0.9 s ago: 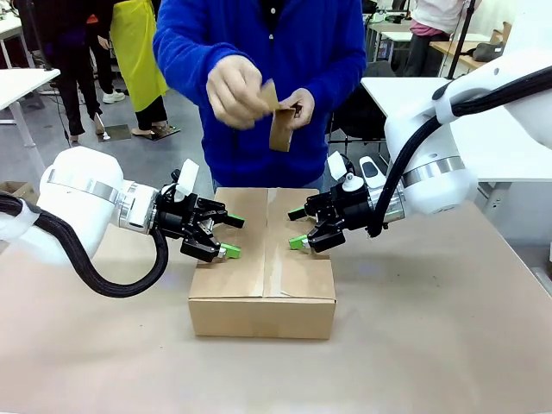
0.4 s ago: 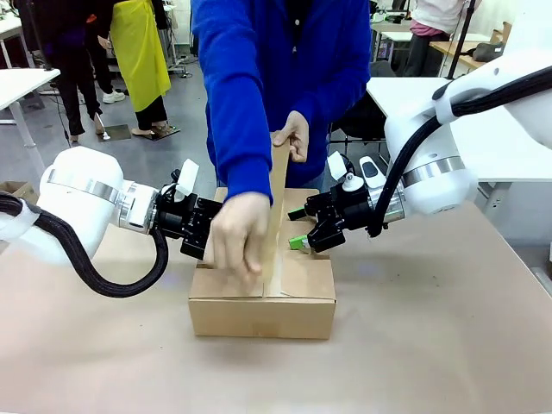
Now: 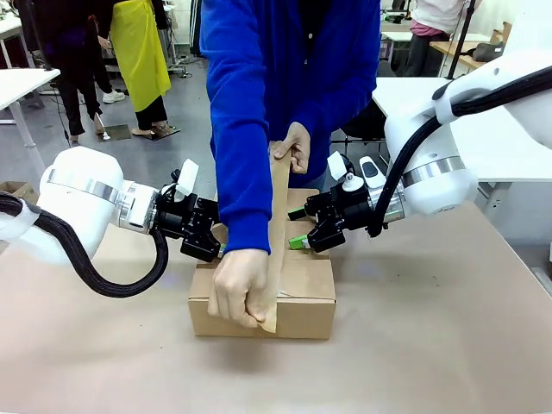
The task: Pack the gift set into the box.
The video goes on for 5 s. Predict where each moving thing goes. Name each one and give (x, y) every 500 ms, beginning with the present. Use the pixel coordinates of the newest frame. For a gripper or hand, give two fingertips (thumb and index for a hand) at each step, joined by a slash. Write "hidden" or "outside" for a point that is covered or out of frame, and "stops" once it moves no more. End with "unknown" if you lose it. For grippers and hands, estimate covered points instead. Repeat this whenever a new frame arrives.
brown packing tape strip: (273, 238) (271, 244) (269, 246) (268, 248) stops
brown tape roll: (279, 161) (276, 169) (274, 176) (273, 182) (273, 186) (274, 186) (278, 184) (293, 175) (323, 182) hidden hidden
hand on the left: (263, 318)/(256, 326) (266, 320)/(260, 335) (282, 296)/(269, 330) (298, 272)/(277, 326) (287, 229)/(276, 269) (283, 200)/(277, 230) (284, 178)/(279, 202) (279, 178)/(279, 185) (261, 189)/(258, 198) outside outside
hand on the right: (277, 155)/(291, 161) (273, 166)/(287, 170) (271, 174)/(285, 177) (268, 182)/(283, 184) (269, 185)/(283, 187) (272, 184)/(284, 187) (277, 181)/(287, 186) (288, 171)/(302, 179) (321, 183)/(328, 190) outside outside
robot's left gripper: (239, 256)/(245, 226) (239, 256)/(245, 226) (239, 256)/(245, 226) (239, 256)/(245, 226) (239, 257)/(245, 226) (239, 257)/(245, 226) (239, 257)/(245, 226) (239, 257)/(245, 226) (239, 257)/(245, 226) (237, 255)/(243, 224) (111, 206)/(120, 176)
robot's right gripper: (290, 218)/(290, 243) (290, 218)/(290, 243) (290, 218)/(290, 243) (290, 218)/(290, 243) (290, 219)/(290, 243) (290, 219)/(290, 244) (290, 219)/(290, 244) (290, 219)/(290, 244) (290, 219)/(290, 243) (291, 214)/(291, 239) (402, 179)/(402, 204)

